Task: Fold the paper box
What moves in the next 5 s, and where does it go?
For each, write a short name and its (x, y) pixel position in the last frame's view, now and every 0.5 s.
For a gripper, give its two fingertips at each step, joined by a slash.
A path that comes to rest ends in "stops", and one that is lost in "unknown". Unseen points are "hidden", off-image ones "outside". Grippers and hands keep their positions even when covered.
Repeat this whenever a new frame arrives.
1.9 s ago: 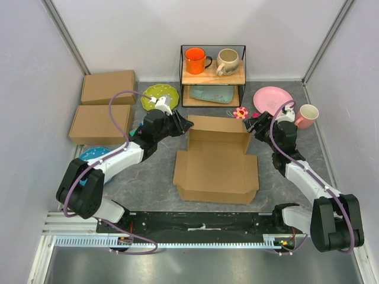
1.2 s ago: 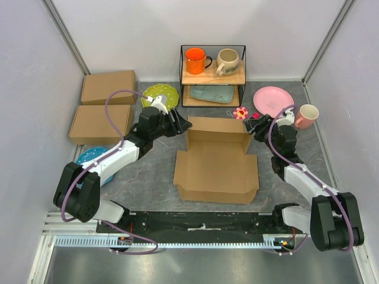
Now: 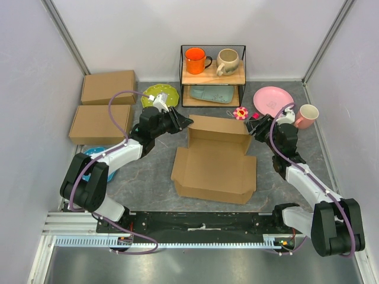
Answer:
robot's left gripper: (189, 123)/(192, 122) (188, 124)/(191, 123) (188, 125)/(190, 125) (187, 126)/(190, 125) (180, 124)/(188, 122) (161, 124)/(169, 123) (145, 148)/(153, 147) (144, 152)/(153, 151) stops
robot's right gripper: (247, 122)/(254, 126) (248, 126)/(253, 129) (249, 128)/(254, 130) (248, 127)/(253, 130) (249, 123)/(261, 130) (223, 115)/(242, 112) (216, 149)/(228, 136) (223, 137)/(233, 126) (223, 136)/(229, 127) (226, 129)/(227, 127) (224, 127)/(227, 124)

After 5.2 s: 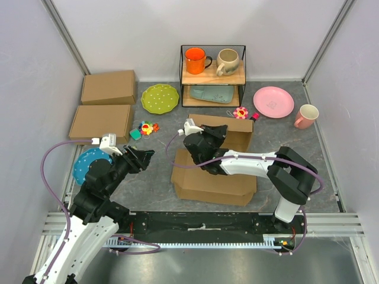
brown cardboard box: (216, 160) (212, 159) (195, 111) (193, 109) (205, 124) (200, 126) (189, 130) (187, 133) stops
robot's left gripper: (143, 152)/(152, 150) (134, 141)/(143, 140) (125, 126)/(136, 125) (126, 127)/(137, 126) (139, 133)/(150, 134) (150, 142)/(160, 143) (150, 143)/(159, 144) (148, 144)/(158, 144) (149, 146)/(159, 146) (150, 151)/(160, 150) (151, 152)/(161, 151)
robot's right gripper: (226, 126)/(227, 125) (231, 121)/(231, 121) (262, 103)/(262, 103) (247, 133)/(247, 133) (246, 166)/(246, 166) (229, 175)/(229, 175) (203, 162)/(211, 174) (228, 117)/(243, 130) (256, 125)/(268, 132) (250, 117)/(261, 123) (252, 120)/(257, 122)

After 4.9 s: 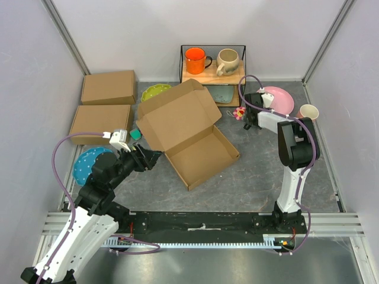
brown cardboard box: (187, 134) (187, 134) (187, 134) (187, 134) (187, 134) (188, 134) (190, 134) (202, 134) (207, 134) stops
black highlighter with pink cap: (252, 121) (253, 125) (217, 126) (206, 157) (197, 162) (198, 162) (199, 162) (202, 162) stops
robot's left gripper: (151, 152)/(161, 151) (151, 152)/(161, 152) (150, 152)/(159, 151) (149, 155)/(158, 154) (147, 156)/(157, 155) (147, 158)/(157, 157) (150, 160)/(159, 159) (158, 164)/(169, 162) (162, 151)/(177, 149) (156, 112)/(172, 109) (159, 117)/(172, 113)
robot's right gripper: (250, 120)/(259, 124) (254, 124)/(258, 126) (216, 125)/(221, 126) (203, 152)/(213, 151) (226, 127)/(240, 128) (222, 134)/(235, 133) (227, 145)/(233, 144) (238, 160)/(240, 160) (236, 163)/(245, 164) (234, 148)/(247, 150) (231, 149)/(245, 149)

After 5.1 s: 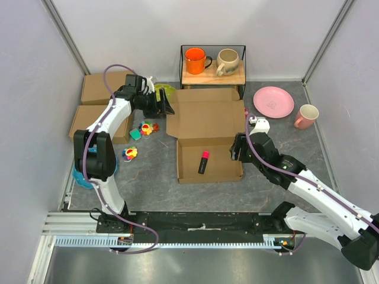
brown cardboard box: (207, 134) (207, 134) (206, 136) (206, 147) (203, 145) (200, 143) (201, 142) (201, 142) (201, 142) (201, 143) (202, 145)
black highlighter with pink cap: (204, 163) (204, 163) (201, 165) (198, 178) (199, 174) (197, 168) stops
robot's left gripper: (161, 117)/(173, 113) (167, 120)/(176, 118) (175, 121)/(175, 121) (176, 134)/(176, 134) (166, 134)/(166, 134) (166, 131)/(166, 131) (167, 131)/(167, 131) (167, 131)/(167, 131) (168, 131)/(168, 131) (167, 130)/(168, 131) (167, 126)/(167, 126)
robot's right gripper: (231, 148)/(245, 148) (231, 147)/(245, 146) (231, 147)/(245, 146) (241, 142)/(256, 142) (245, 132)/(264, 132) (234, 130)/(253, 129) (232, 124)/(250, 123) (228, 127)/(238, 125) (229, 124)/(233, 123) (233, 126)/(233, 126) (236, 131)/(236, 131)

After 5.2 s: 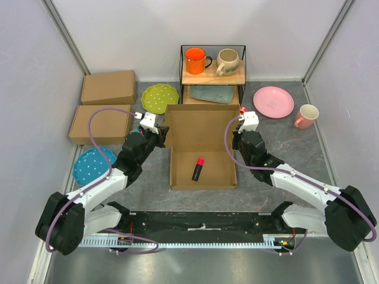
brown cardboard box: (203, 146) (204, 150) (207, 156) (208, 156) (208, 153) (211, 153) (213, 151) (209, 148) (206, 150) (205, 154) (204, 156)
black highlighter with pink cap: (198, 169) (198, 171) (200, 174) (202, 176) (201, 175) (204, 174) (205, 171) (201, 165) (201, 159) (200, 156) (199, 156)
robot's left gripper: (168, 127)/(168, 127) (173, 132)/(173, 132) (173, 136)/(173, 136) (173, 136)/(173, 136) (173, 132)/(174, 132) (176, 131)/(177, 132) (181, 130)/(182, 130) (178, 126)/(179, 126) (176, 137)/(177, 137) (175, 147)/(177, 147) (169, 149)/(173, 149)
robot's right gripper: (235, 132)/(235, 132) (238, 139)/(238, 139) (239, 146)/(245, 147) (242, 140)/(244, 140) (239, 139)/(239, 139) (242, 139)/(242, 139) (243, 138)/(243, 138) (237, 133)/(238, 133) (235, 134)/(236, 134) (234, 140)/(240, 141) (235, 146)/(250, 146)

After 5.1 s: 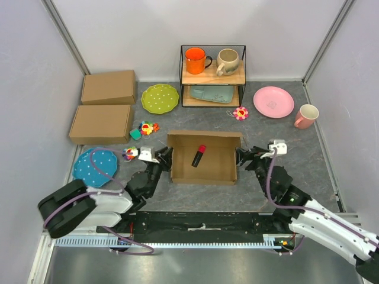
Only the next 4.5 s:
brown cardboard box: (204, 157) (202, 158) (203, 161) (203, 162) (203, 163) (202, 167) (200, 170) (200, 171) (200, 171) (204, 165)
robot's left gripper: (168, 146)/(171, 147) (156, 149)/(160, 149) (151, 141)/(154, 141) (169, 154)/(172, 154) (168, 161)/(172, 160) (173, 167)/(176, 167) (166, 168)/(175, 166) (166, 162)/(176, 160) (162, 161)/(174, 158) (175, 160)/(178, 159)
robot's right gripper: (236, 147)/(253, 146) (249, 147)/(265, 147) (226, 116)/(244, 116) (220, 162)/(234, 159) (221, 160)/(236, 158) (222, 168)/(238, 166) (224, 171)/(240, 170) (221, 171)/(234, 171) (221, 171)/(235, 171) (227, 163)/(234, 164)

